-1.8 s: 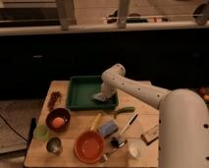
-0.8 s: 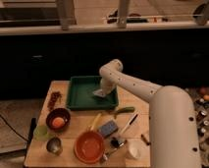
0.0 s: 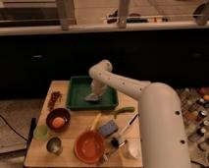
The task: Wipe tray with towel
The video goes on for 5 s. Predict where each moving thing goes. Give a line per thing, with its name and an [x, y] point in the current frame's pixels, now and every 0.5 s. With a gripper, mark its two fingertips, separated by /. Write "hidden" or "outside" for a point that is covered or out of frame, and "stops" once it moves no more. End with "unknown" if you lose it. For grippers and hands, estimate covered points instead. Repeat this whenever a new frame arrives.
gray towel: [93, 98] [97, 102] [95, 100] [94, 99] [92, 98] [98, 99] [100, 96] [96, 95] [96, 97] [100, 98] [103, 99]
robot's right gripper: [98, 97]/[97, 97] [102, 102]/[101, 101] [107, 97]/[106, 97] [103, 94]/[102, 93] [97, 97]/[96, 97] [102, 100]/[101, 100] [106, 96]/[105, 95] [102, 93]/[101, 93] [97, 97]/[96, 97] [103, 100]/[102, 100] [110, 98]/[108, 97]

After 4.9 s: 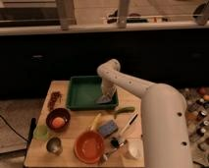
gray towel: [104, 100] [100, 96] [96, 96] [96, 99] [101, 99] [102, 94] [100, 94] stops
robot's right gripper: [109, 99]/[108, 99] [108, 93]/[107, 93] [101, 93]/[100, 93] [100, 99]/[99, 99] [109, 99]/[108, 99] [107, 94]/[106, 94] [103, 93]/[102, 93] stops

